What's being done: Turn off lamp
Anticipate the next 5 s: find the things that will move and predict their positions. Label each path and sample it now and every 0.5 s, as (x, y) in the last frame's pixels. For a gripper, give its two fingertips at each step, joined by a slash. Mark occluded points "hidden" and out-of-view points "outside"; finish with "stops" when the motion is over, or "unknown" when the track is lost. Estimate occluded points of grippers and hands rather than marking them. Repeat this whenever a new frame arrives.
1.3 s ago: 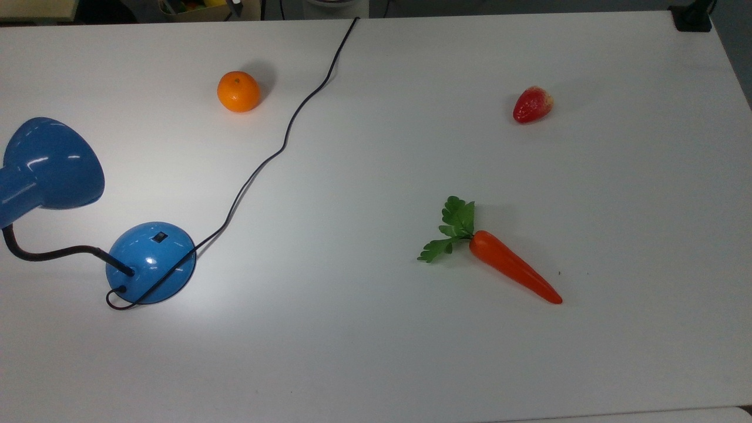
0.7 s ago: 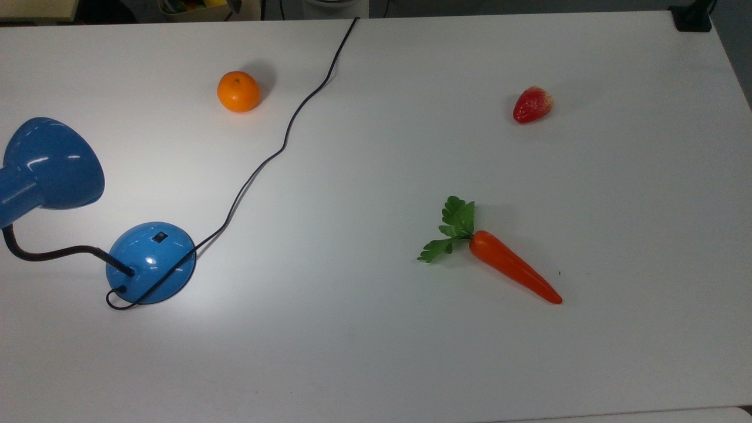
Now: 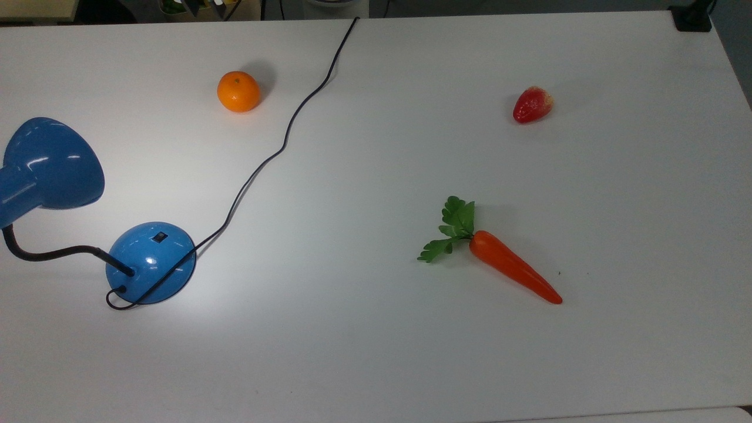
gripper: (195, 13)/(220, 15) (193, 17)/(203, 17) (174, 38)/(182, 39) (158, 75)/(165, 77) (141, 111)/(147, 114) (144, 163)/(149, 166) (141, 199)/(146, 203) (141, 217)/(146, 220) (146, 227)/(150, 230) (153, 234)/(157, 238) (158, 236)/(162, 240)

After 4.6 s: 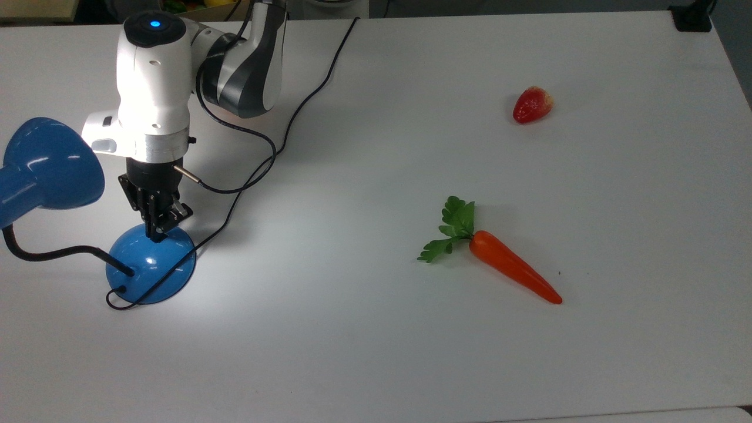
gripper: (153, 235)/(158, 238) (158, 237)/(163, 240) (162, 237)/(167, 240) (163, 237)/(168, 241) (164, 237)/(168, 240) (169, 233)/(174, 236) (174, 227)/(179, 230) (182, 173)/(187, 175) (191, 100)/(204, 103) (175, 48)/(226, 53) (178, 26)/(234, 27)

